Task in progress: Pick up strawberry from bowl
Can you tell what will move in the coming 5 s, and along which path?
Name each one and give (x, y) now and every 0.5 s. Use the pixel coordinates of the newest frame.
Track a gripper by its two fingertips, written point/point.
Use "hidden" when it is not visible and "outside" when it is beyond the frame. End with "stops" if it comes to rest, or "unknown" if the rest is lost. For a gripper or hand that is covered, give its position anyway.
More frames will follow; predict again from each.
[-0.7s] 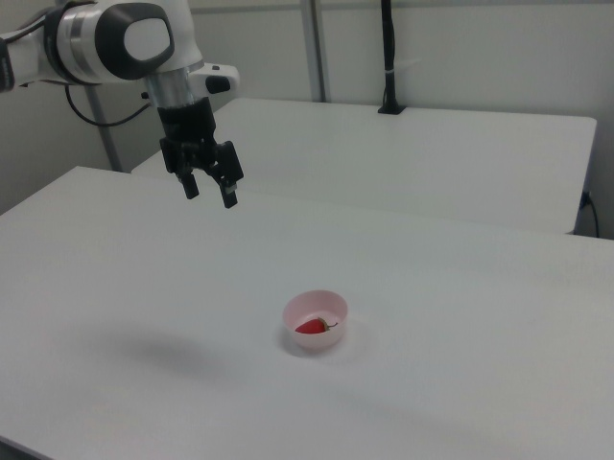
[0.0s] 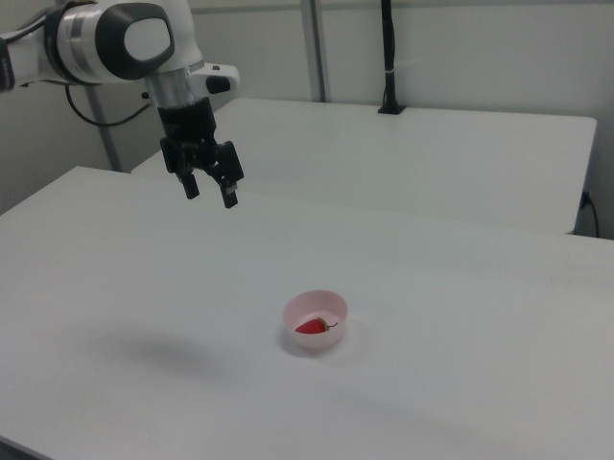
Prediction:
gripper: (231, 206)/(196, 198) (231, 206)/(195, 198) (237, 212)/(196, 208) (286, 239)/(242, 235) (317, 277)/(281, 271) (322, 313)/(295, 299) (332, 331)/(310, 315) (334, 334)/(313, 317) (332, 320)/(309, 304) (326, 319)/(303, 304) (328, 324)/(307, 308)

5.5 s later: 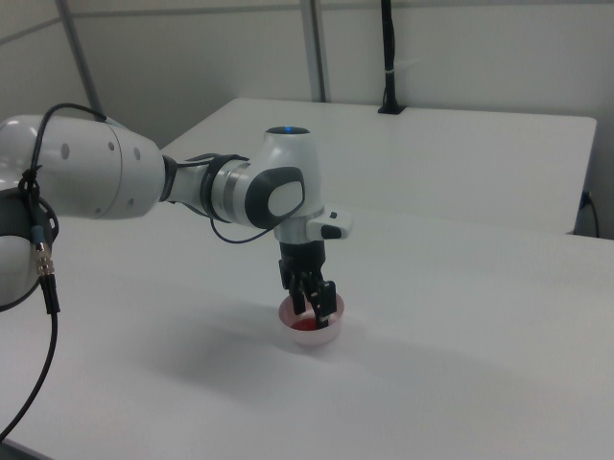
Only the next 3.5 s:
red strawberry: (308, 326) (304, 318) (300, 310) (320, 313) (360, 324) (377, 331) (379, 337) (381, 340)
pink bowl: (311, 317) (304, 321) (298, 325) stops
gripper: (323, 329)/(302, 314) (318, 338)/(300, 325) (319, 321)/(306, 312) (327, 299)/(311, 292) (391, 320)/(371, 312) (399, 335)/(376, 327) (401, 295)/(363, 283) (277, 213)/(239, 209)

